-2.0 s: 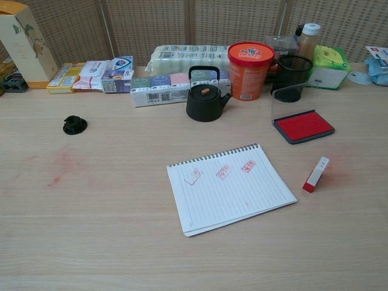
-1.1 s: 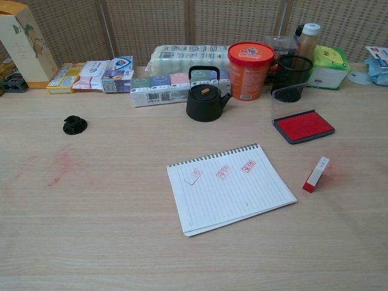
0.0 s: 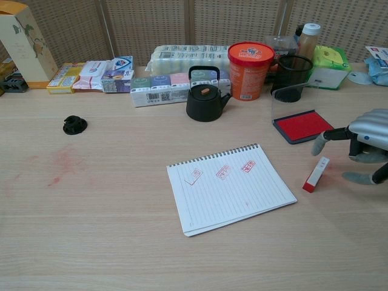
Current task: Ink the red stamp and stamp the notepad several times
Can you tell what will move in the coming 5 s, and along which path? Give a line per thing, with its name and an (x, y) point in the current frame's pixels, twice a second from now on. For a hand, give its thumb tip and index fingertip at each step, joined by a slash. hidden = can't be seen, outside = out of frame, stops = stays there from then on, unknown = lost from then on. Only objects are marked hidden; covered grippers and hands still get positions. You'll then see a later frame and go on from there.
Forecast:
red and white stamp: (316, 175) (317, 176) (318, 176) (318, 171) (315, 139) (310, 116) (306, 111) (305, 117) (305, 119) (305, 116) (296, 104)
silver robot hand: (343, 175)/(314, 153) (336, 175)/(318, 162) (333, 177)/(318, 168) (328, 167)/(319, 161) (324, 134)/(316, 127) (318, 112)/(311, 103) (313, 107)/(306, 100) (311, 114)/(303, 106) (312, 116)/(303, 108) (312, 112)/(304, 104) (306, 101)/(298, 92)

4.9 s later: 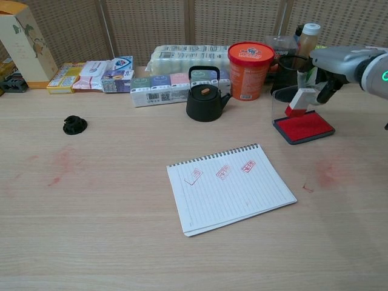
red and white stamp: (300, 103) (281, 109) (229, 151) (201, 179) (201, 181) (200, 186) (202, 192) (201, 193) (207, 191) (222, 171) (240, 168)
silver robot hand: (310, 100)/(302, 91) (289, 104)/(283, 95) (236, 146)/(229, 136) (207, 175)/(199, 165) (207, 178)/(199, 169) (206, 183)/(198, 174) (207, 191)/(199, 182) (206, 194)/(198, 184) (210, 191)/(202, 181) (227, 170)/(217, 160) (244, 166)/(235, 156)

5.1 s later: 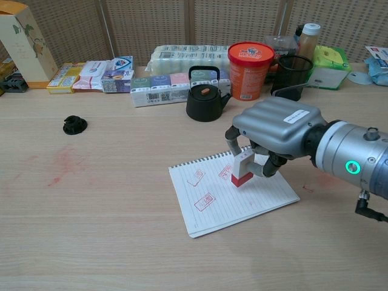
red and white stamp: (243, 168) (242, 181) (240, 182) (240, 183) (241, 183) (242, 174) (246, 154) (255, 162) (267, 169) (268, 174) (268, 175)
silver robot hand: (248, 166)/(239, 156) (247, 179)/(238, 170) (244, 181)/(235, 172) (244, 183)/(235, 172) (245, 184)/(236, 173) (248, 173)/(238, 162) (252, 153)/(243, 143) (261, 160)/(252, 150) (273, 168)/(264, 158) (274, 173)/(266, 163) (274, 174)/(266, 164)

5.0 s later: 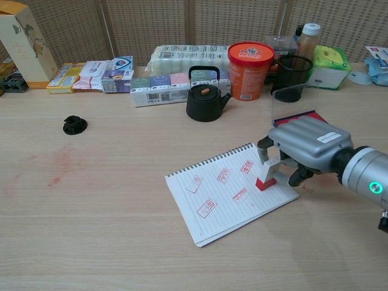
red and white stamp: (268, 175) (268, 175) (271, 166) (286, 122) (326, 128) (353, 145) (352, 149) (352, 154) stops
silver robot hand: (274, 174)/(266, 164) (274, 175)/(266, 165) (277, 166)/(269, 158) (294, 121)/(286, 111) (332, 127)/(324, 117) (359, 145)/(353, 134) (357, 147)/(350, 138) (361, 152)/(348, 138) (361, 150)/(346, 132) (386, 113)/(372, 94) outside

